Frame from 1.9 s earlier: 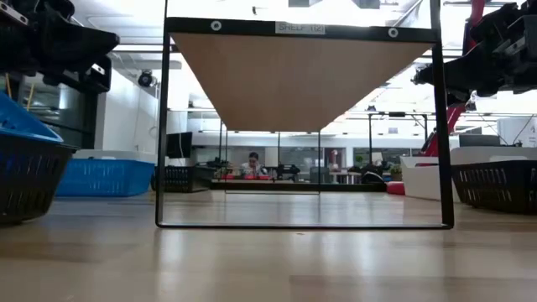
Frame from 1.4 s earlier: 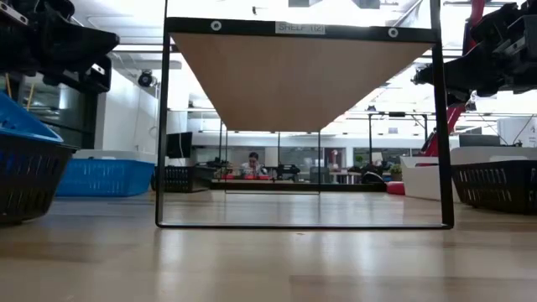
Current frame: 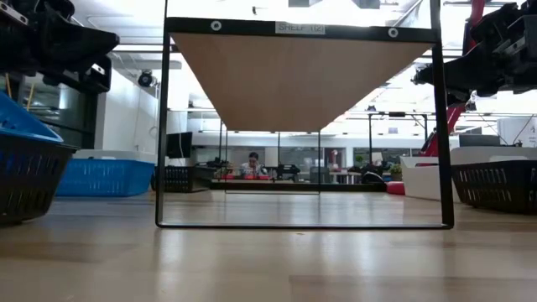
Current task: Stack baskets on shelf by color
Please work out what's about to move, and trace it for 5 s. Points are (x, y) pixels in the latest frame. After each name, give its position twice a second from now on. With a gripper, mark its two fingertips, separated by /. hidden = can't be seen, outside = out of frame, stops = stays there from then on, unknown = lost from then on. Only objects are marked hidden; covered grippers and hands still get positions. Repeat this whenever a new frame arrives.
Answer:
right gripper: (415, 77)/(419, 80) (415, 77)/(419, 80) (415, 77)/(419, 80) (415, 77)/(419, 80) (415, 77)/(419, 80) (415, 77)/(419, 80) (411, 57)/(415, 61) (419, 55)/(423, 58) (469, 129)/(466, 128) (468, 150)/(464, 149) (466, 158)/(461, 157)

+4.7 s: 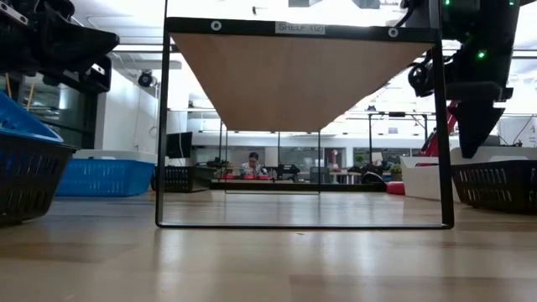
white plastic basket: (468, 174) (470, 174) (452, 134) (371, 57) (301, 10) (298, 6) (302, 3) stops
right gripper: (468, 158)/(463, 157) (464, 158)/(460, 157) (449, 111)/(445, 110) (425, 55)/(421, 55) outside outside outside outside outside outside outside

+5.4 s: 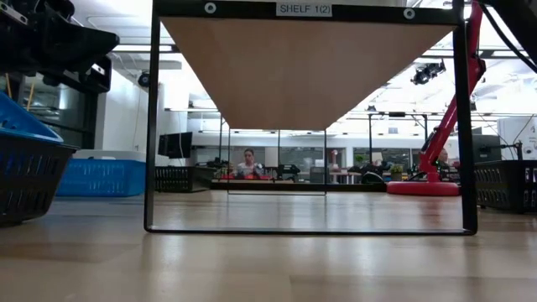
white plastic basket: (302, 3) (304, 3) (310, 3) (318, 3) (320, 3) (318, 3) (318, 3) (315, 3) (312, 3) stops
left gripper: (118, 39)/(114, 42) (118, 39)/(114, 42) (118, 39)/(114, 42) (118, 39)/(114, 42) (118, 39)/(114, 42) (118, 39)/(114, 42) (118, 39)/(114, 42) (118, 39)/(114, 42) (118, 39)/(114, 42) (118, 39)/(114, 42) (130, 16)/(126, 20)
right gripper: outside outside outside outside outside outside outside outside outside (482, 49)/(477, 47) (435, 33)/(431, 35)

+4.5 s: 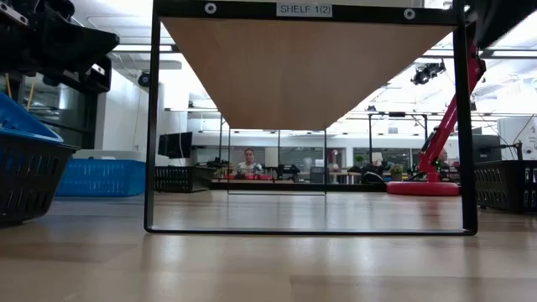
white plastic basket: (114, 171) (114, 171) (114, 171) (114, 171) hidden hidden (112, 171) (112, 166) (117, 144) (145, 93) (186, 21)
left gripper: (118, 39)/(114, 42) (131, 14)/(127, 18) (132, 54)/(128, 56) (127, 115)/(126, 116) (127, 145)/(128, 146) (133, 163)/(135, 163) (130, 163)/(133, 162) (130, 158)/(133, 157) (138, 134)/(140, 133) (165, 75)/(168, 75) outside
right gripper: (482, 49)/(477, 47) (431, 32)/(427, 34) (411, 25)/(408, 29) (411, 25)/(408, 29) (411, 25)/(408, 29) (411, 25)/(408, 29) (411, 25)/(408, 29) (411, 25)/(408, 29) (411, 25)/(408, 29) (411, 25)/(408, 29) (394, 42)/(391, 46)

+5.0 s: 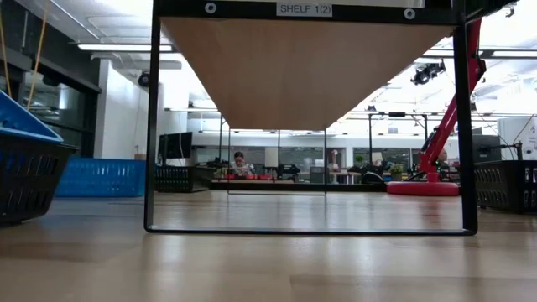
white plastic basket: (309, 3) (309, 3) (304, 3) (302, 3) (300, 3) stops
left gripper: outside outside outside outside outside outside outside (206, 0)/(201, 4) (217, 20)/(209, 27) (232, 45)/(222, 52) (235, 41)/(225, 49)
right gripper: (394, 42)/(391, 46) (391, 45)/(388, 49) (380, 51)/(377, 55) (376, 54)/(373, 58) (374, 55)/(371, 59) (373, 53)/(370, 58) (374, 50)/(371, 55) (374, 35)/(371, 40) (374, 33)/(371, 37) (374, 32)/(371, 36) (373, 25)/(370, 29)

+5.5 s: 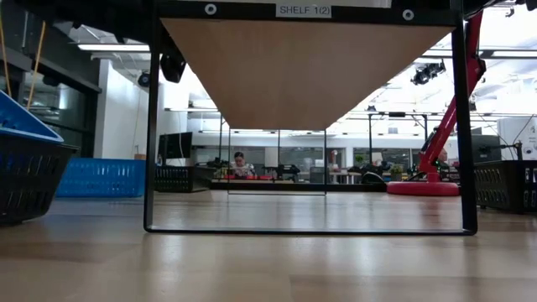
wooden shelf with black metal frame: (305, 103) (305, 103) (308, 103) (313, 102) (315, 102) (315, 102) (315, 102) (316, 102) (318, 102) stops
left gripper: (233, 23)/(223, 32) (234, 22)/(224, 30) (232, 15)/(222, 22) (227, 4)/(218, 9) (214, 0)/(206, 2) (210, 34)/(203, 39) (198, 92)/(194, 95) (210, 113)/(206, 115) (228, 125)/(225, 127) (210, 103)/(207, 105) (196, 85)/(192, 87)
right gripper: (371, 18)/(368, 23) (371, 17)/(368, 21) (371, 17)/(368, 21) (371, 17)/(368, 21) (371, 17)/(368, 21) (371, 18)/(368, 22) (376, 14)/(373, 18) outside outside outside (378, 74)/(374, 78)

